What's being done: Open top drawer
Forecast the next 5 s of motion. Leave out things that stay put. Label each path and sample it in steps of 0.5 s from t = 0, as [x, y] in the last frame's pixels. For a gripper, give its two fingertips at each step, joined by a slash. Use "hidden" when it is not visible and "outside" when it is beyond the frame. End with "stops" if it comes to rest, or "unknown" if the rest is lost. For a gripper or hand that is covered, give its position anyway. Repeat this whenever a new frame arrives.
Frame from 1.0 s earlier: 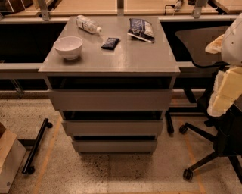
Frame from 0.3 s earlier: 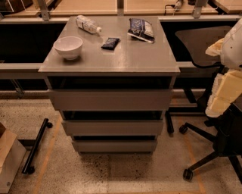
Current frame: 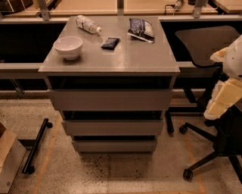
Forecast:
robot gripper with yellow fingers: [211, 58]/[208, 117] [208, 59]/[204, 117] [204, 67]/[198, 122] [182, 72]/[174, 121] [173, 75]/[163, 120] [168, 77]/[157, 120] [164, 81]/[153, 122] [161, 84]/[149, 121] [157, 84]/[144, 116] [152, 84]/[140, 112] [146, 84]/[136, 108]

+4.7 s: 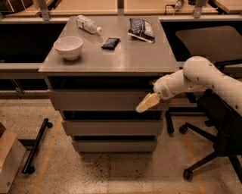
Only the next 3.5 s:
grey top drawer: [110, 96] [110, 96] [110, 100] [109, 109] [109, 116] [108, 119] stops
robot gripper with yellow fingers: [150, 83]/[138, 110] [144, 84]/[135, 107] [144, 94]/[138, 109] [148, 110]/[146, 116] [149, 116]/[148, 120] [147, 115]/[146, 122] [148, 111]/[144, 128] [149, 109]/[143, 132]

